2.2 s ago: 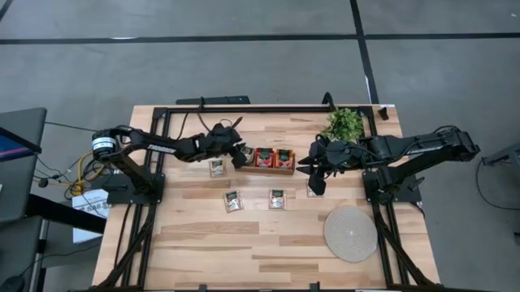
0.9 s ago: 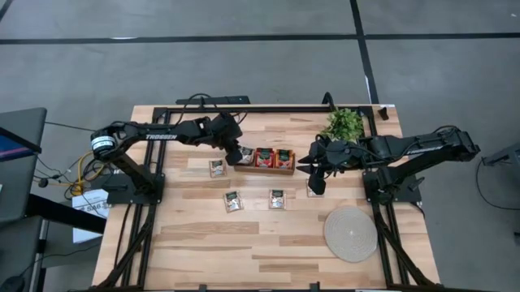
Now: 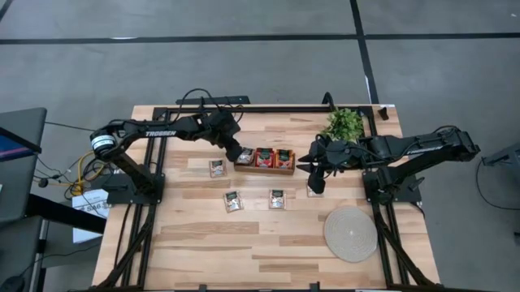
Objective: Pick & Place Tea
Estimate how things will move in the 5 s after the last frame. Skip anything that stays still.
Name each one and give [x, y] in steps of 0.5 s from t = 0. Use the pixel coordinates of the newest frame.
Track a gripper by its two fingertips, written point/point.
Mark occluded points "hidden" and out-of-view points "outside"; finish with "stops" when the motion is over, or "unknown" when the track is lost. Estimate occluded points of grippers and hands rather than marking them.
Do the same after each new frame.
beige tea packet: [245, 156] [245, 157] [245, 157] [245, 157] [245, 157] [247, 153] stops
robot's left gripper: [240, 145]/[242, 148] [241, 145]/[243, 148] [242, 145]/[244, 147] [240, 147]/[242, 149] [243, 148]/[245, 150] [245, 148]/[245, 148] [247, 142]/[247, 142] [248, 139]/[248, 139] [244, 139]/[244, 139] stops

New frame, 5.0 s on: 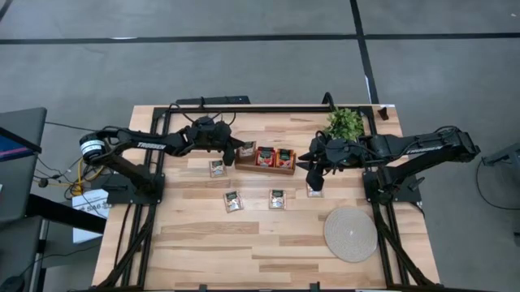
robot's left gripper: [244, 143]/[244, 143] [246, 143]/[246, 143] [247, 144]/[247, 144] [246, 143]/[246, 143] [246, 142]/[246, 143] [246, 141]/[247, 143] [234, 135]/[235, 138] [206, 155]/[208, 157] [216, 156]/[218, 159] [214, 157]/[219, 163] [211, 154]/[216, 161]

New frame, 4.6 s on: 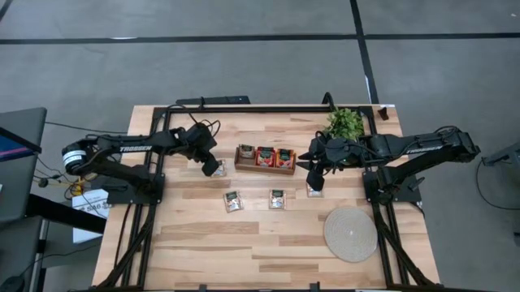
beige tea packet: [217, 168] [217, 168] [217, 168] [218, 168] [217, 168] [216, 165] [214, 163] [215, 155] [223, 147] hidden hidden
robot's left gripper: [214, 157]/[219, 164] [210, 152]/[215, 160] [214, 154]/[219, 162] [213, 155]/[217, 163] [216, 155]/[219, 163] [214, 158]/[217, 167] [214, 157]/[215, 159] [213, 148]/[213, 148] [216, 138]/[216, 138] [240, 136]/[240, 136] [250, 146]/[250, 146]

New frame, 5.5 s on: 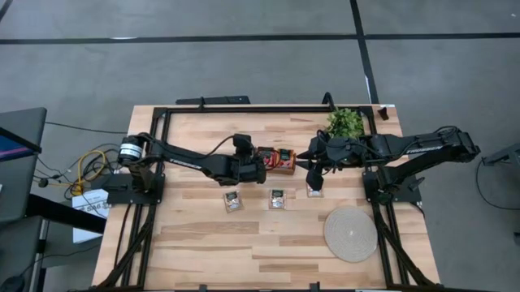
robot's left gripper: [250, 146]/[250, 146] [249, 145]/[249, 145] [248, 143]/[248, 143] [246, 145]/[246, 145] [247, 147]/[247, 147] [248, 146]/[248, 148] [246, 144]/[246, 146] [232, 153]/[232, 155] [232, 194]/[233, 196] [234, 194]/[234, 196] [229, 197]/[229, 199]

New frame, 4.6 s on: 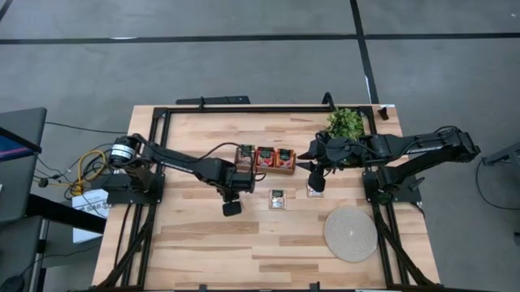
robot's left gripper: [234, 194]/[234, 196] [230, 196]/[231, 198] [230, 192]/[231, 195] [223, 196]/[224, 198] [228, 198]/[228, 198] [225, 190]/[225, 190] [227, 174]/[227, 174] [238, 150]/[238, 150] [240, 149]/[240, 149] [240, 153]/[240, 153] [240, 154]/[240, 154]

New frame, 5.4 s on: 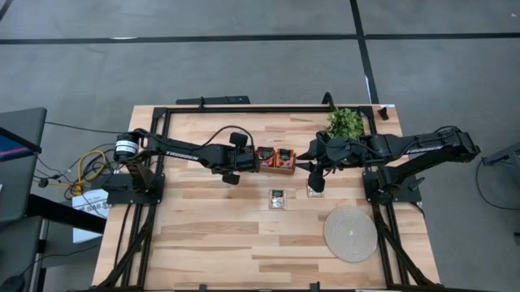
robot's left gripper: [241, 154]/[241, 155] [238, 138]/[237, 143] [244, 148]/[245, 154] [241, 160]/[242, 165] [235, 161]/[237, 166] [230, 161]/[232, 166] stops
robot's right gripper: [295, 165]/[296, 160] [296, 166]/[297, 160] [320, 179]/[322, 175] [322, 187]/[326, 183] [317, 186]/[322, 179] [316, 189]/[321, 182] [314, 185]/[319, 178] [311, 186]/[316, 181] [312, 186]/[316, 182] [312, 183]/[317, 178] [317, 185]/[321, 181]

